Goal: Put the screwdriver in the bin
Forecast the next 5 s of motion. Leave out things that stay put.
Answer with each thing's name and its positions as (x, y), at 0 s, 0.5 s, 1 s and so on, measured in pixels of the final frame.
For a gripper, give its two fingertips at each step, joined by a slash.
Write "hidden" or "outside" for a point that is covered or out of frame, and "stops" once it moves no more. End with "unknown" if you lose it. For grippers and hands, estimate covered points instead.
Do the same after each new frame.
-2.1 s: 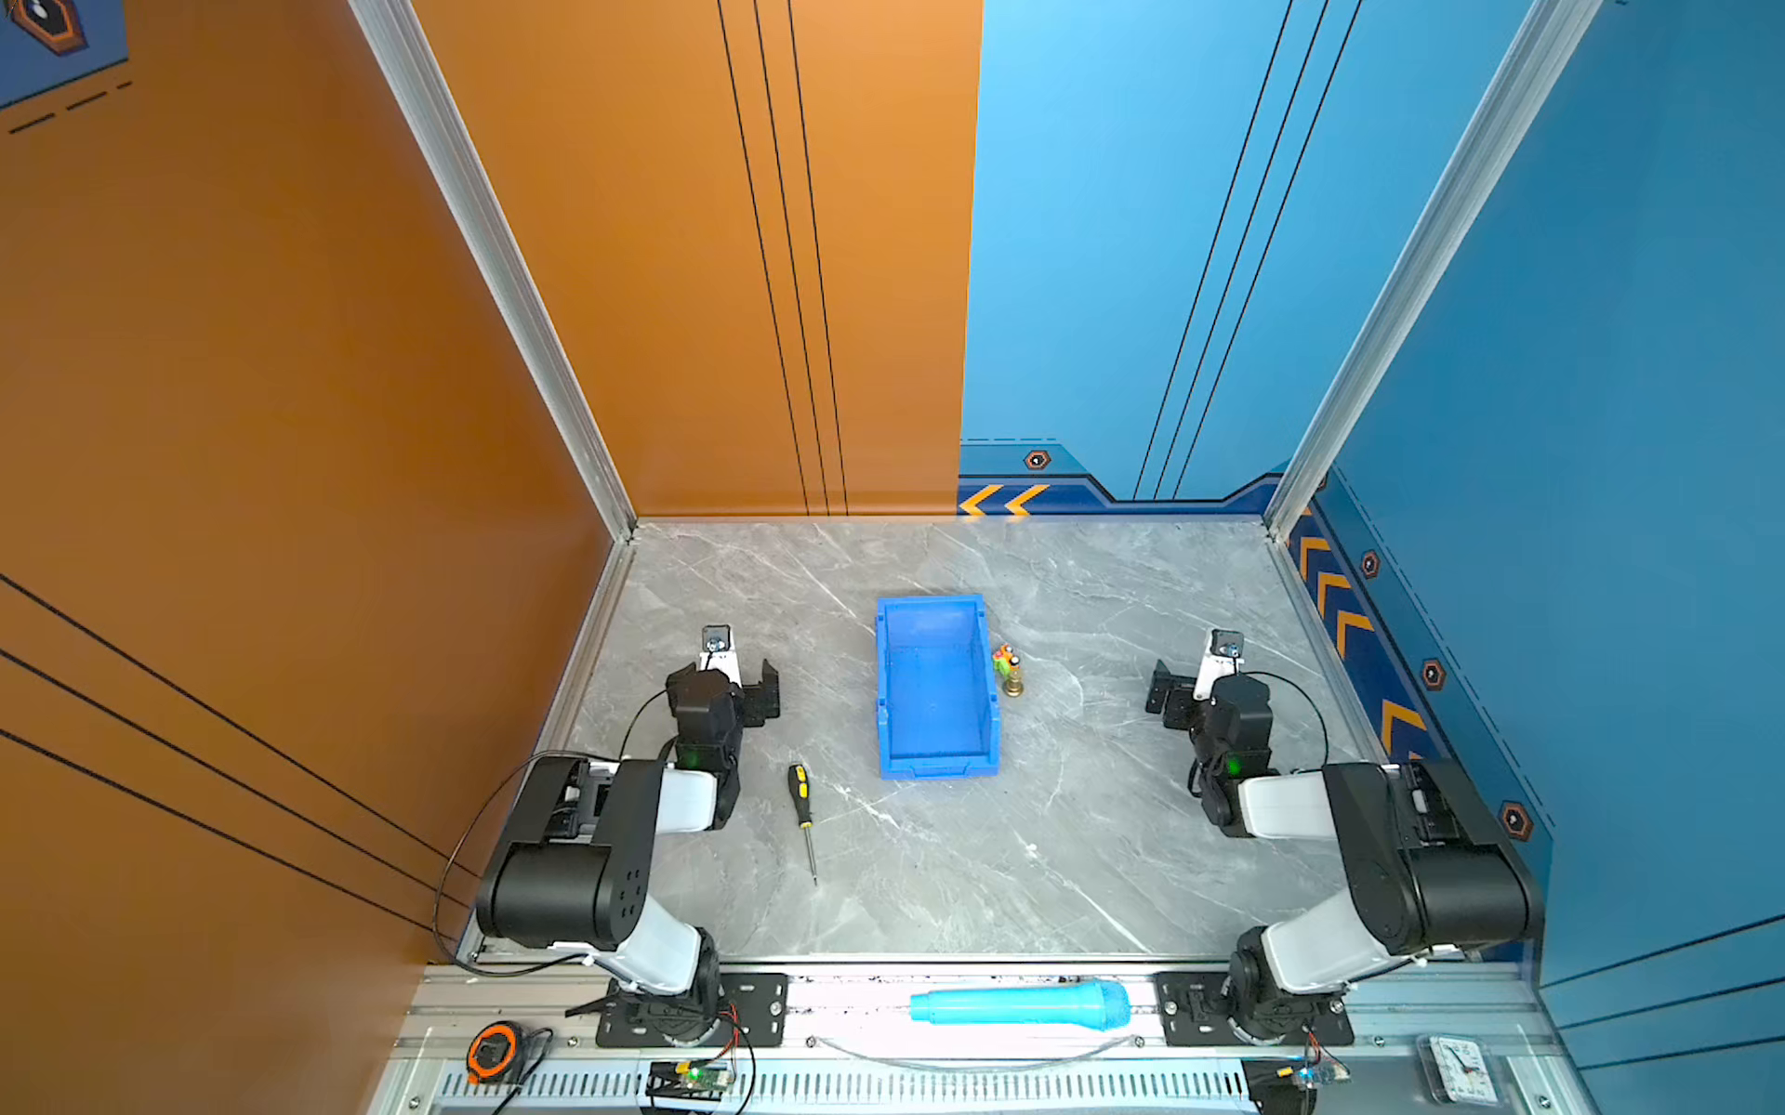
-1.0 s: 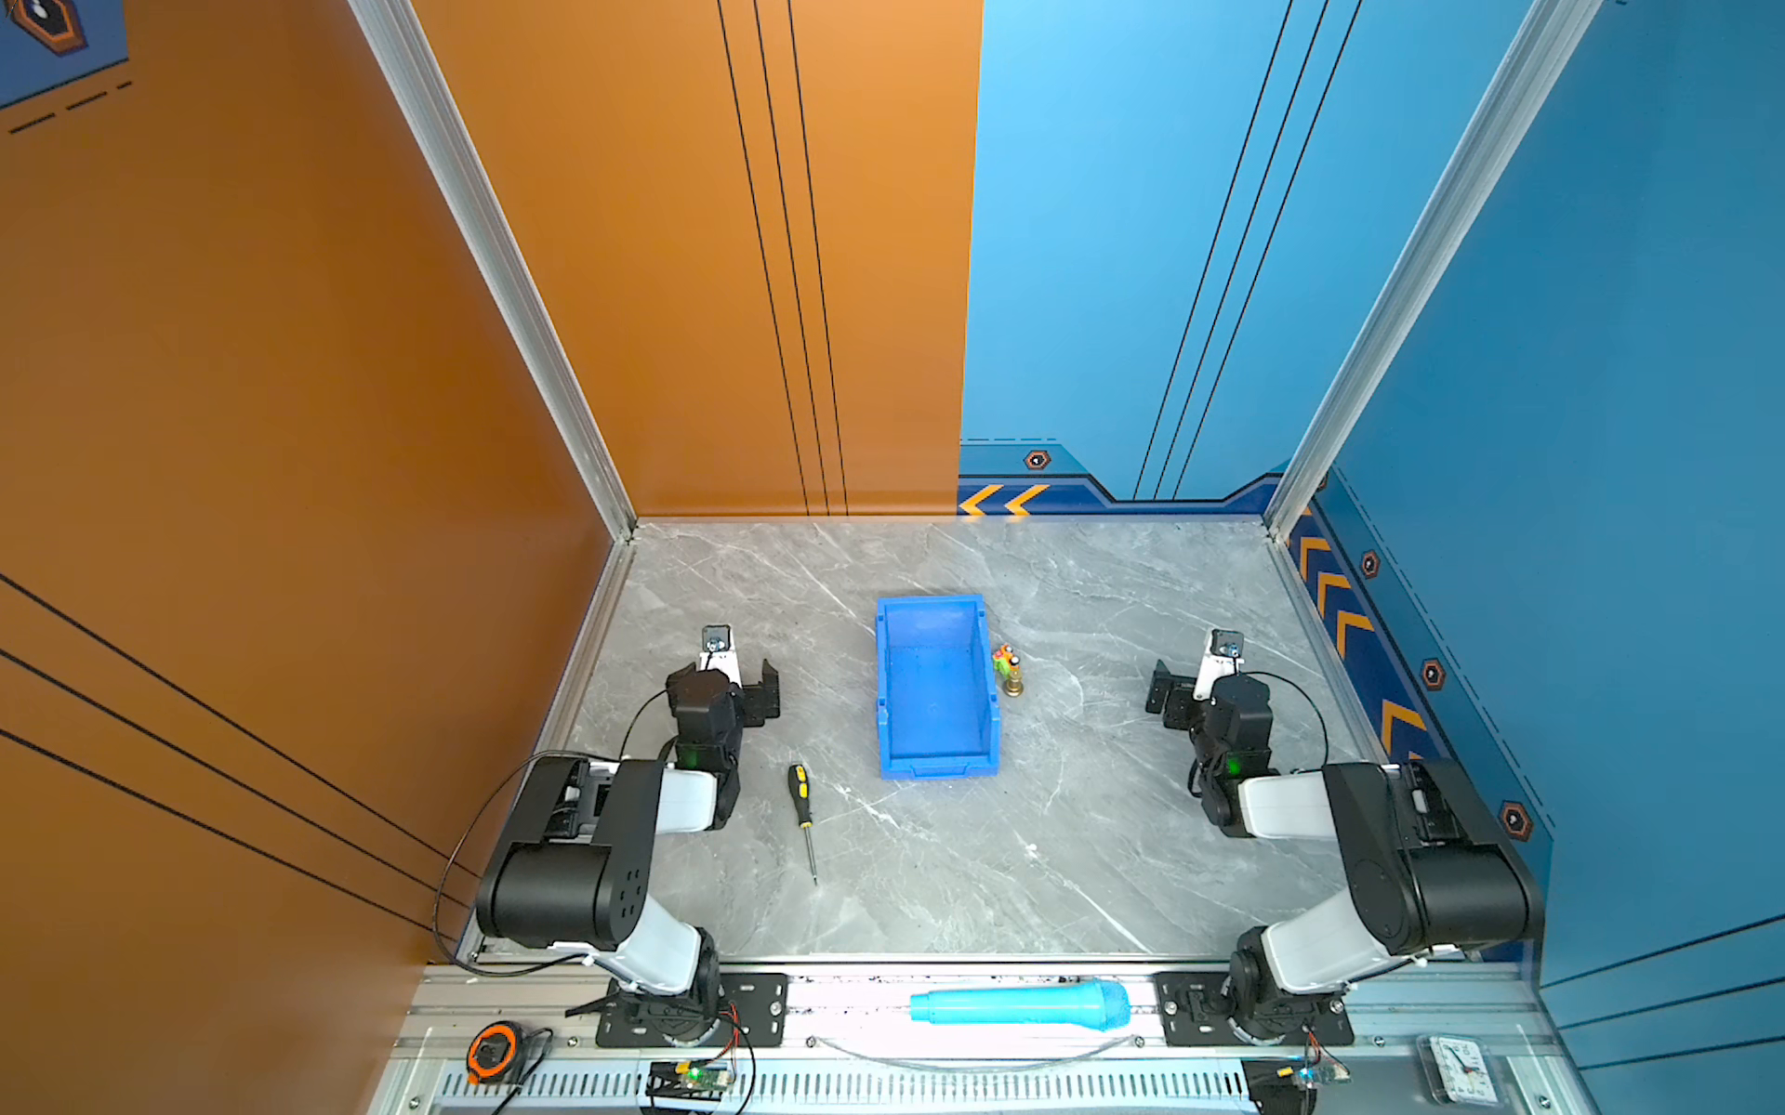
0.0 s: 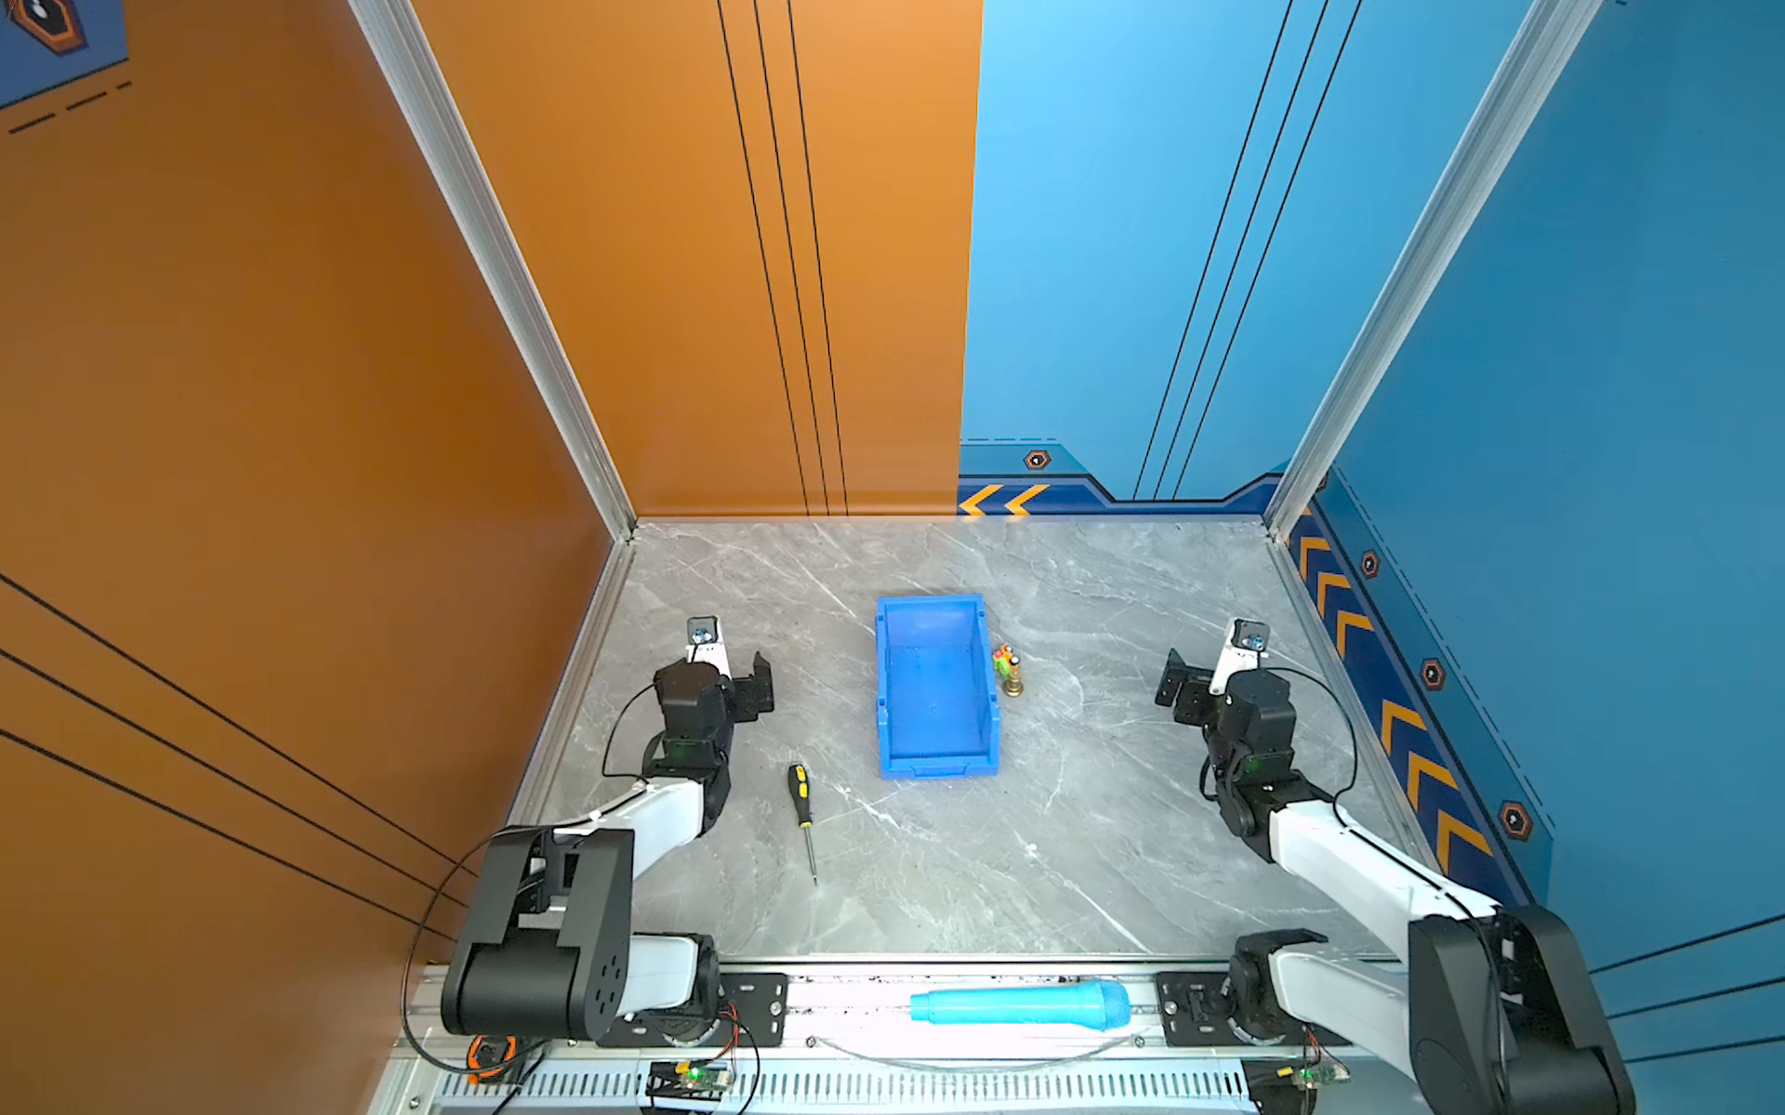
black and yellow screwdriver: (803, 814) (803, 814) (803, 814) (803, 814) (803, 814) (803, 814) (806, 804) (818, 751) (866, 708) (913, 673) (929, 671)
robot's left gripper: (689, 662)/(758, 657) (696, 664)/(766, 653) (744, 735)/(812, 715) (768, 787)/(828, 770) (781, 797)/(822, 786) (792, 797)/(814, 791) (792, 796)/(810, 792) (802, 730)/(821, 726) (847, 656)/(866, 654) (908, 645)/(927, 644) (924, 646)/(941, 646)
robot's right gripper: (1172, 653)/(1247, 666) (1144, 654)/(1220, 670) (1053, 699)/(1125, 690) (986, 713)/(1052, 685) (971, 710)/(1038, 681) (971, 710)/(1037, 681) (971, 709)/(1037, 679) (981, 713)/(1043, 680) (994, 737)/(1048, 691) (1002, 739)/(1057, 696) (1014, 736)/(1073, 700)

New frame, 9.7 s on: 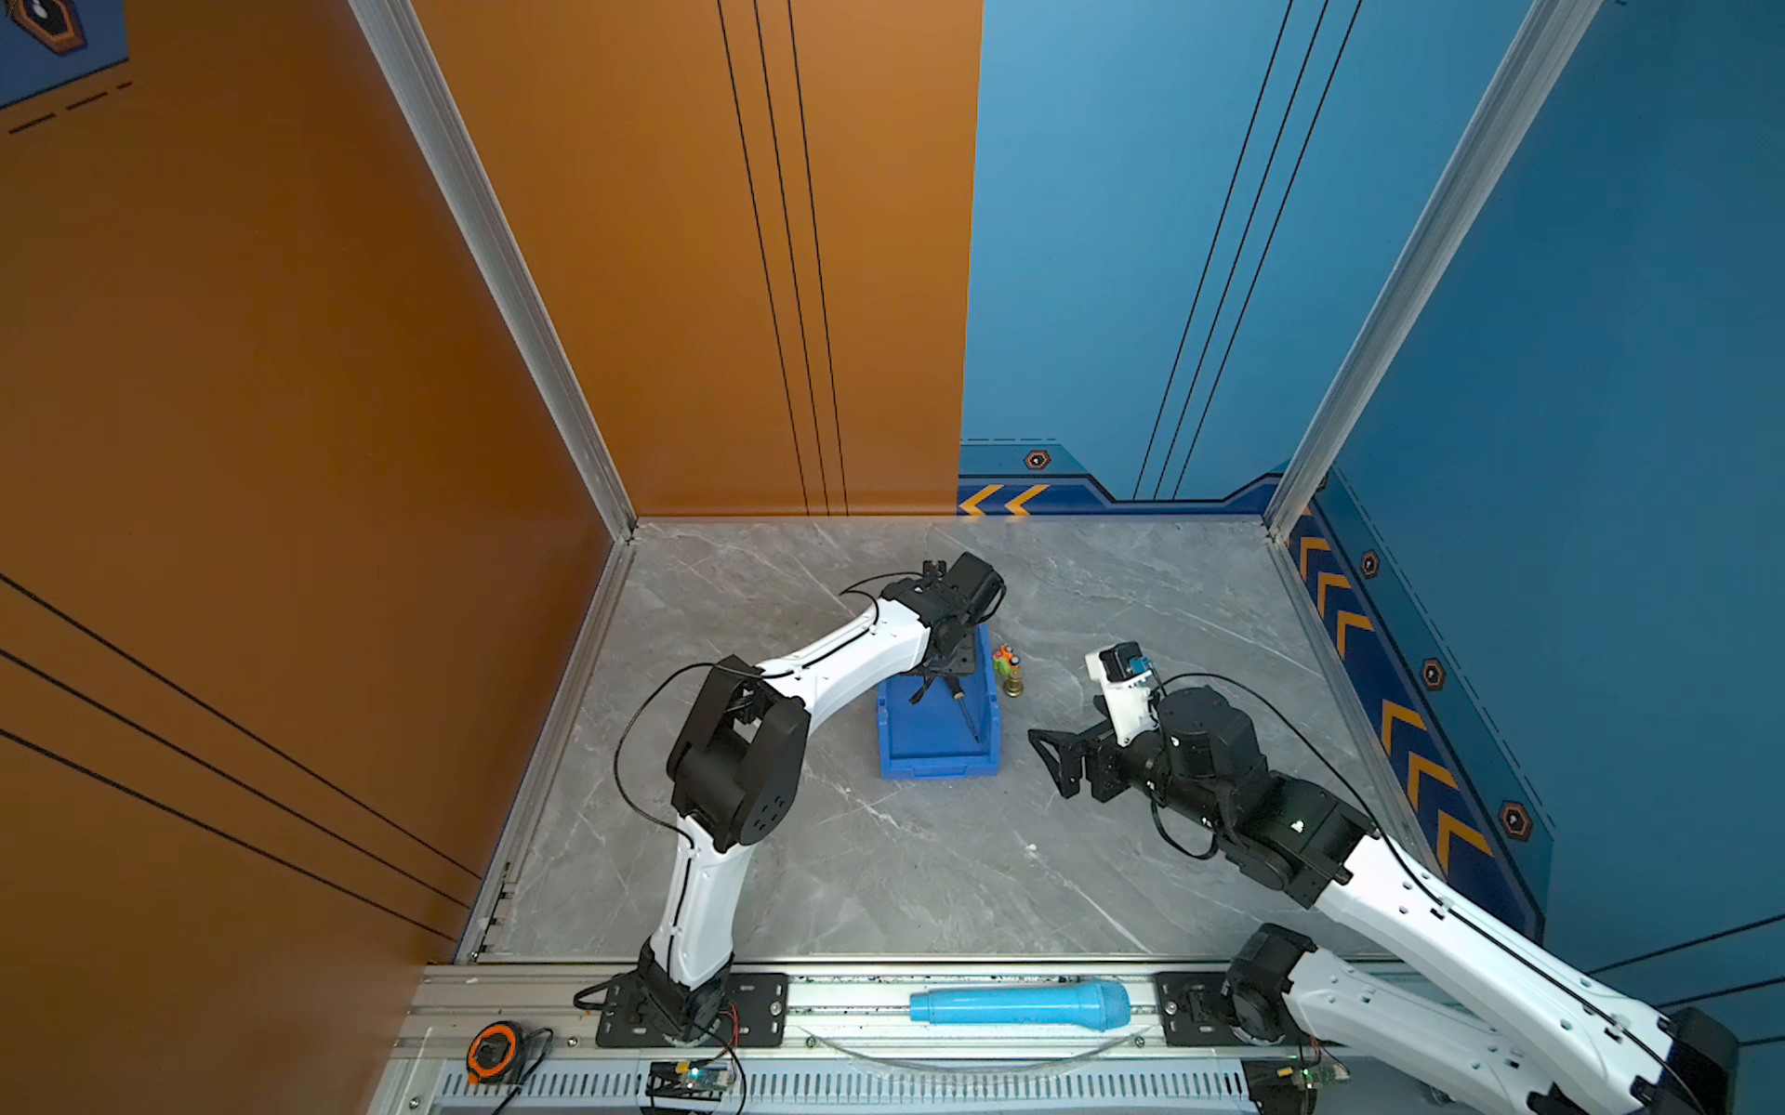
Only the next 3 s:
robot's left gripper: (918, 657)/(951, 658) (887, 648)/(959, 653) (824, 679)/(895, 687) (709, 710)/(781, 694) (677, 726)/(750, 716) (670, 704)/(739, 693) (689, 679)/(756, 672)
robot's right gripper: (1031, 735)/(1094, 703) (1043, 728)/(1108, 703) (1080, 713)/(1156, 707) (1192, 704)/(1276, 726) (1195, 727)/(1275, 740) (1176, 702)/(1251, 711) (1164, 673)/(1235, 683)

